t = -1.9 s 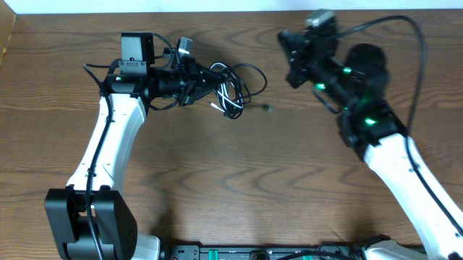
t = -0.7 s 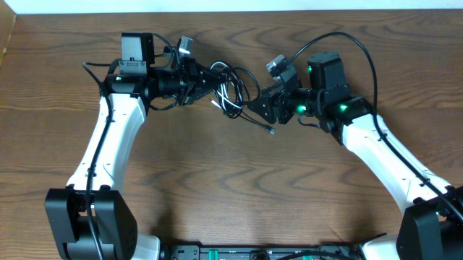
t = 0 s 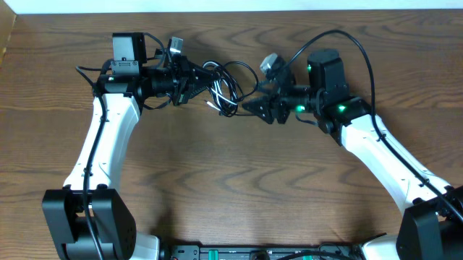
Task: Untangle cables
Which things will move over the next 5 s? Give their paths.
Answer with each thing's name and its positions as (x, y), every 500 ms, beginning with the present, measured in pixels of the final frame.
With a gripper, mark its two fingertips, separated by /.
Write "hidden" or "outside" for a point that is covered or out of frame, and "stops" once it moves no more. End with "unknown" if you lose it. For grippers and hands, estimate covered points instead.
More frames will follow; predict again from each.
black cable: (231, 89) (235, 81) (239, 73) (243, 65) (240, 73) (238, 73) (222, 95) (203, 120) (207, 121) (219, 122) (227, 123)
white cable: (220, 89) (224, 82) (228, 76) (231, 70) (222, 81) (217, 84) (200, 101) (179, 121) (182, 123) (197, 125) (207, 126)
robot's left gripper: (217, 77)/(217, 76) (219, 78)/(219, 77) (225, 80)/(225, 79) (220, 79)/(221, 78) (211, 99)/(212, 98) (202, 100)/(203, 99) (192, 101)/(193, 100) (181, 105)/(182, 104) (174, 111)/(175, 110) (182, 114)/(207, 107) (183, 106)/(195, 103)
robot's right gripper: (242, 104)/(252, 88) (239, 93)/(243, 89) (244, 60)/(244, 60) (308, 18)/(308, 18) (322, 21)/(322, 21) (328, 13)/(328, 13) outside (361, 26)/(366, 24) (347, 60)/(355, 58) (329, 71)/(344, 67) (305, 78)/(321, 71)

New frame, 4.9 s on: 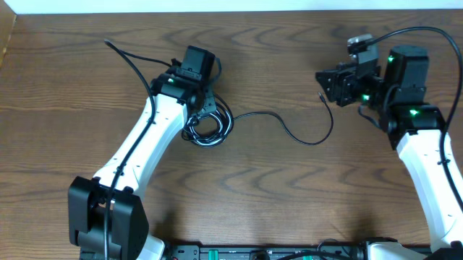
black cable: (228, 123) (226, 122) (224, 124) (223, 125) (221, 126) (221, 116) (221, 105) (215, 99) (205, 113) (193, 132) (195, 138)
white cable: (207, 126) (207, 124) (207, 125) (207, 126) (206, 127) (208, 116) (211, 102) (211, 98) (205, 109) (196, 125) (199, 130)
robot's left gripper: (187, 105)/(204, 102) (175, 115)/(185, 113) (189, 129)/(199, 130) (198, 135)/(207, 137) (204, 139)/(205, 140) (203, 112)/(204, 112) (198, 86)/(200, 87) (199, 71)/(200, 71) (172, 65)/(173, 65) (175, 83)/(176, 83) (184, 99)/(185, 99)
robot's right gripper: (315, 75)/(332, 69) (276, 96)/(280, 95) (258, 117)/(261, 117) (258, 124)/(261, 125) (258, 124)/(261, 125) (244, 111)/(255, 110) (232, 96)/(239, 96) (227, 96)/(236, 98) (228, 93)/(238, 95) (230, 93)/(242, 94) (241, 102)/(257, 104)

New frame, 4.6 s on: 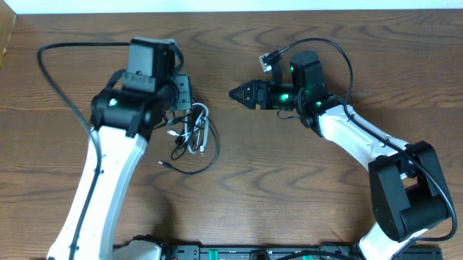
black cable: (190, 136) (196, 138) (201, 140) (207, 142) (211, 149) (211, 149) (211, 149) (213, 143) (213, 132) (210, 137) (210, 140)
white cable: (195, 129) (200, 130) (205, 131) (210, 132) (218, 139) (218, 139) (218, 139) (220, 135) (218, 130) (208, 132) (204, 131)
robot's left gripper: (178, 86)/(179, 86) (187, 102)/(188, 102) (191, 107)/(192, 107) (179, 101)/(201, 97) (181, 107)/(200, 104) (198, 117)/(217, 124) (212, 129)/(227, 135) (221, 116)/(222, 117) (189, 48)/(191, 49) (123, 57)/(125, 57) outside
robot's right gripper: (231, 94)/(243, 95) (245, 104)/(262, 106) (263, 105)/(284, 105) (265, 106)/(288, 106) (266, 111)/(288, 112) (266, 111)/(290, 111) stops

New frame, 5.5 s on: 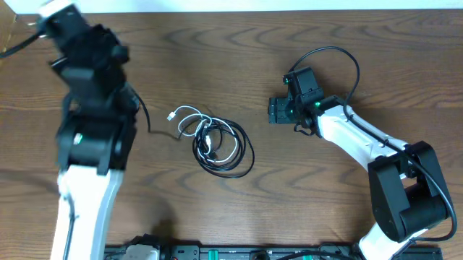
black cable: (210, 142) (204, 143) (195, 146) (195, 146) (195, 146) (202, 143) (212, 137) (221, 132) (238, 121) (248, 121) (239, 122)
white cable: (205, 132) (206, 132) (207, 131) (207, 131) (210, 133) (215, 130) (220, 121) (220, 115) (218, 109) (204, 111) (205, 101)
robot's left gripper: (73, 26)/(75, 25) (98, 65)/(116, 58) (110, 93)/(132, 76) (161, 123)/(177, 115) (188, 138)/(205, 135) (212, 123)/(214, 123) (198, 120)/(207, 118) (173, 127)/(179, 126) (131, 137)/(137, 135) (101, 152)/(103, 150) (130, 134)/(132, 134)
robot's right gripper: (269, 109)/(293, 109) (260, 112)/(277, 111) (236, 142)/(250, 141) (249, 138)/(265, 137) (240, 159)/(256, 157) (271, 133)/(271, 133) (288, 120)/(288, 120) (304, 117)/(304, 117) (346, 106)/(346, 106) (382, 106)/(382, 106) (328, 100)/(328, 100)

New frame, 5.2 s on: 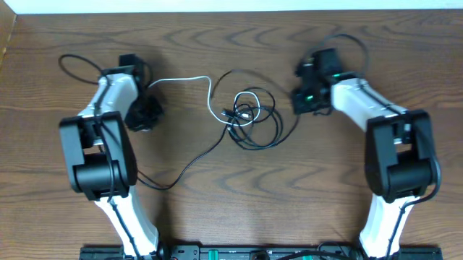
black cable: (228, 127) (211, 139) stops
white cable: (208, 102) (218, 113) (214, 116) (211, 115) (211, 117) (212, 118) (212, 119) (210, 120) (207, 121) stops
robot's left gripper: (150, 127)/(151, 126) (188, 121)/(189, 121) (179, 131)/(200, 126) (172, 118)/(199, 111) (189, 119)/(216, 119) (173, 120)/(205, 123) (197, 122)/(221, 132) (180, 112)/(200, 114) (141, 132)/(167, 116) (137, 133)/(162, 115) (137, 134)/(162, 115)
robot's right gripper: (293, 106)/(293, 106) (266, 117)/(267, 116) (260, 123)/(274, 110) (267, 140)/(287, 122) (235, 126)/(258, 107) (223, 109)/(249, 93) (218, 111)/(237, 93) (225, 105)/(236, 85) (190, 120)/(208, 96) (198, 122)/(215, 103) (184, 96)/(207, 69)

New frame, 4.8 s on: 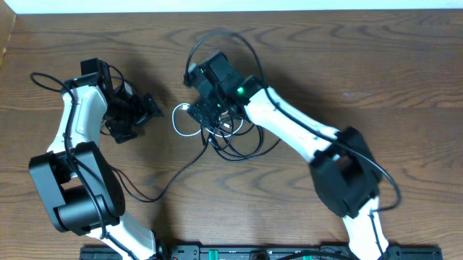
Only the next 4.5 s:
black cable: (213, 139) (213, 139) (213, 139) (213, 139) (213, 139) (213, 139) (218, 137) (227, 134) (263, 126) (298, 114)
white cable: (206, 121) (206, 121) (206, 121) (206, 121) (206, 119) (206, 111) (215, 94) (239, 77) (302, 66) (331, 61)
robot's right gripper: (190, 113)/(211, 88) (205, 100)/(205, 100) (198, 109)/(210, 95) (202, 116)/(209, 108) (205, 114)/(206, 112) (199, 99)/(199, 99) (211, 57)/(211, 57) outside outside outside

